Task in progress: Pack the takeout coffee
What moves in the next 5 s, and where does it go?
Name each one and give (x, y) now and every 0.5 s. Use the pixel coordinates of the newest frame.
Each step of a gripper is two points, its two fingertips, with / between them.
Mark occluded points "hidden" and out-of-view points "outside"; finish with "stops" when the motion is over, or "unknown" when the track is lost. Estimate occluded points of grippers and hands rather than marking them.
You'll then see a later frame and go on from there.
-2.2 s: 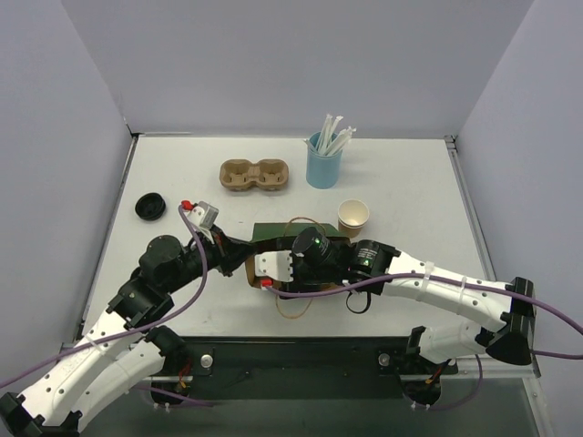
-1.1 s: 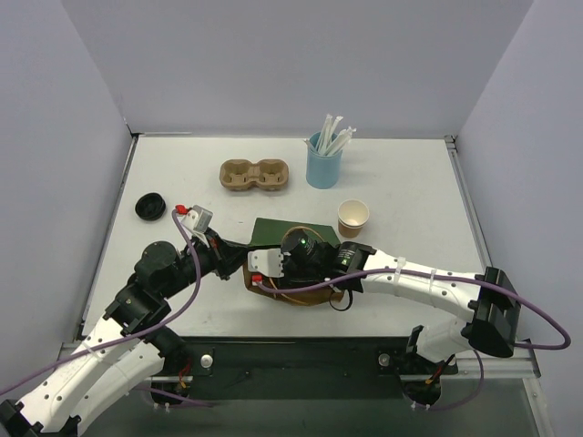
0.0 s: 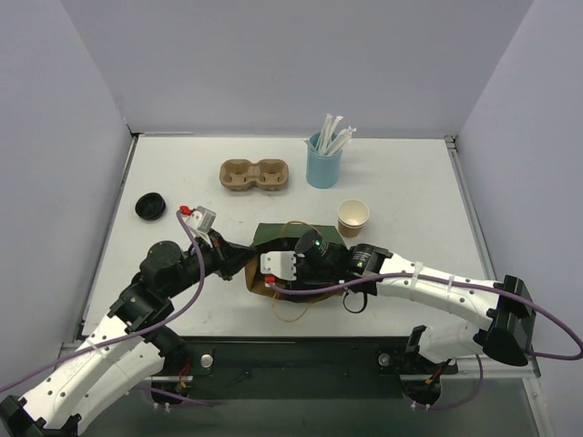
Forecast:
green paper bag: (297, 260) (297, 261) (298, 259) (298, 257) (298, 256) (298, 257) (295, 256) (292, 246) (282, 243) (271, 253) (260, 264)
brown coffee cup with black lid: hidden hidden hidden hidden hidden hidden hidden (292, 239) (310, 227) (331, 238) (352, 253)
brown pulp cup carrier: hidden hidden hidden hidden hidden hidden hidden hidden (284, 248) (277, 257) (268, 267)
robot's left gripper: (256, 250)/(256, 250) (257, 251)/(257, 251) (257, 251)/(257, 251) (257, 250)/(257, 250) (257, 250)/(257, 250) (257, 251)/(257, 251) (257, 251)/(257, 251) (251, 236)/(251, 236) (242, 232)/(242, 232) (225, 229)/(225, 229) (213, 229)/(213, 229)
robot's right gripper: (300, 281)/(300, 252) (298, 278)/(299, 249) (297, 272)/(299, 249) (301, 267)/(303, 244) (313, 266)/(314, 244) (313, 264)/(316, 242) (309, 262)/(314, 239) (298, 254)/(308, 229) (310, 246)/(326, 221) (350, 229)/(374, 211) (360, 248)/(385, 240)

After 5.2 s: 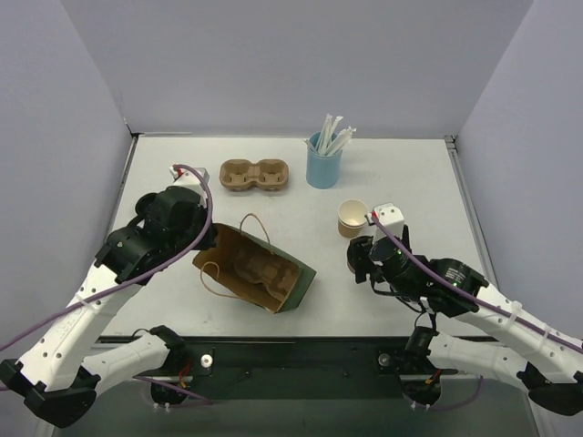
brown coffee cup with black lid: (360, 259) (363, 277) (366, 286) (367, 288) (367, 288) stops
robot's right gripper: (357, 260)/(380, 253) (358, 276)/(380, 273) (357, 283)/(385, 280) (356, 279)/(385, 275) (355, 284)/(382, 278) (357, 283)/(384, 277) stops

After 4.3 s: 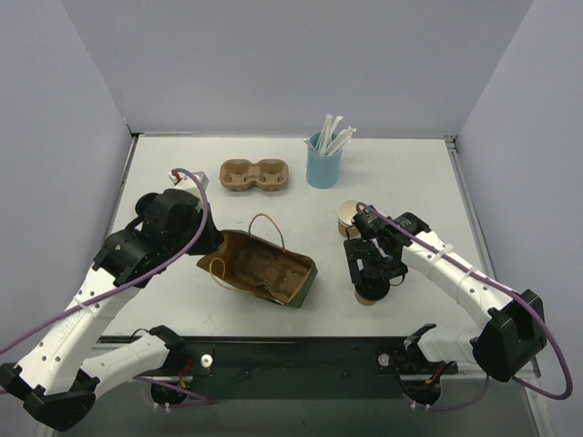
green paper bag: (260, 267) (260, 267) (266, 264) (274, 261) (275, 261) (273, 261) (282, 257) (290, 253) (290, 251) (290, 256) (287, 256)
brown coffee cup with black lid: (371, 288) (371, 288) (366, 232) (342, 202) (316, 221) (299, 245) (292, 258) hidden hidden hidden hidden
brown pulp cup carrier: (269, 269) (269, 269) (274, 273) (280, 273) (281, 271) (279, 271) hidden hidden hidden hidden hidden
robot's left gripper: (221, 238)/(221, 238) (221, 238)/(221, 238) (225, 234)/(225, 234) (243, 222)/(243, 222) (245, 217)/(245, 217) (243, 224)/(243, 224) (248, 229)/(248, 229) (246, 219)/(246, 219) (247, 237)/(247, 237) (247, 244)/(247, 244) (246, 250)/(246, 250)
robot's right gripper: (359, 283)/(386, 279) (359, 285)/(384, 281) (357, 236)/(382, 230) (347, 201)/(369, 178) (322, 239)/(333, 208) (297, 261)/(307, 230) (297, 269)/(307, 239) (300, 256)/(307, 228) (301, 266)/(304, 239) (302, 269)/(303, 242) (297, 266)/(297, 240)

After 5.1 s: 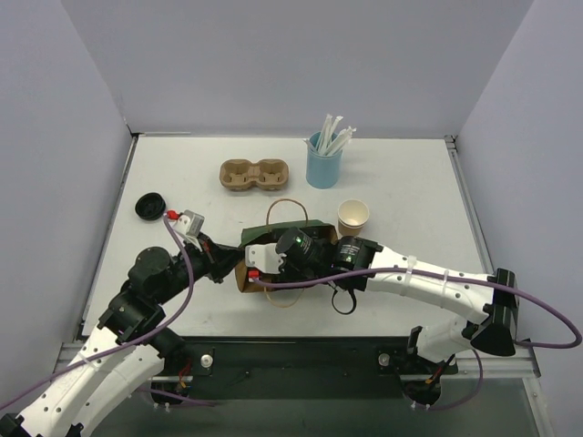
green paper bag: (286, 256) (285, 249) (286, 247) stops
robot's right gripper: (296, 266)/(296, 239) (298, 258)/(297, 233) (302, 254)/(300, 229) (303, 251)/(300, 227) (301, 249)/(297, 224) (303, 247)/(300, 223) (305, 253)/(301, 229) (304, 248)/(301, 225) (304, 248)/(301, 225) (302, 244)/(300, 222) (299, 244)/(300, 221)

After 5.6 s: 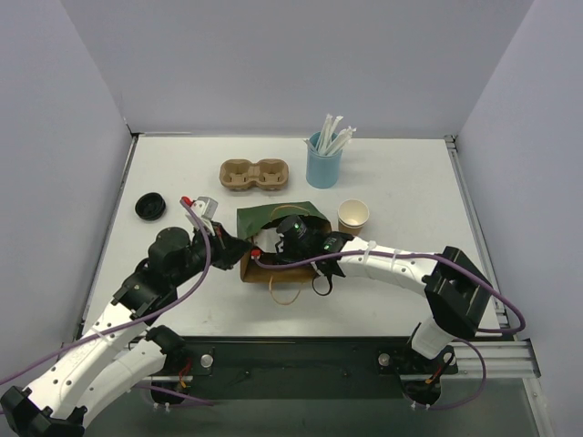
robot's left gripper: (251, 243)/(251, 243) (249, 240)/(249, 240) (250, 235)/(250, 235) (250, 235)/(250, 235) (250, 233)/(250, 233) (248, 234)/(248, 234) (244, 236)/(249, 236) (230, 213)/(247, 213) (211, 208)/(242, 208) (186, 224)/(219, 226) (184, 230)/(218, 231)
robot's right gripper: (298, 245)/(301, 217) (303, 245)/(306, 216) (307, 247)/(312, 214) (305, 245)/(311, 211) (305, 245)/(311, 211) (303, 247)/(308, 213) (300, 238)/(309, 204) (290, 207)/(314, 177) (345, 151)/(382, 145) (344, 133)/(356, 134) (336, 129)/(346, 131)

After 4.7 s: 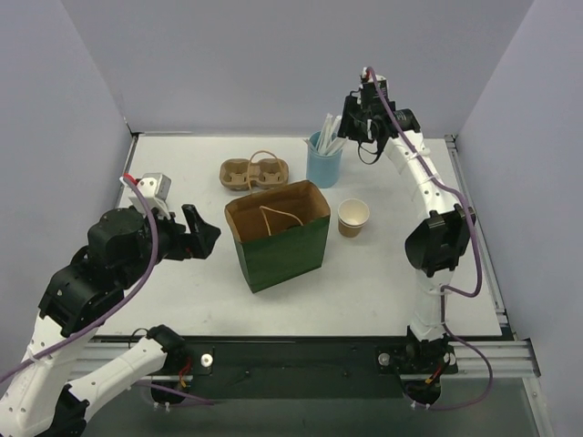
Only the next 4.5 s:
white wrapped straw: (332, 151) (332, 151) (332, 146) (339, 125) (361, 109) (334, 185) (283, 205) (264, 229) (261, 234) (261, 234)
robot's left gripper: (185, 227)/(219, 229) (185, 231)/(219, 232) (183, 233)/(218, 233) (186, 229)/(220, 230) (189, 227)/(223, 228) (191, 226)/(225, 227) (186, 226)/(220, 228) (180, 226)/(215, 227) (204, 220)/(235, 228) (211, 225)/(239, 234)
robot's right gripper: (340, 133)/(351, 135) (333, 130)/(342, 132) (335, 125)/(335, 125) (342, 101)/(342, 101) (387, 78)/(387, 78) (352, 152)/(352, 152) (278, 176)/(279, 175) (253, 189)/(262, 183) (324, 208)/(361, 196) (350, 238)/(383, 243)

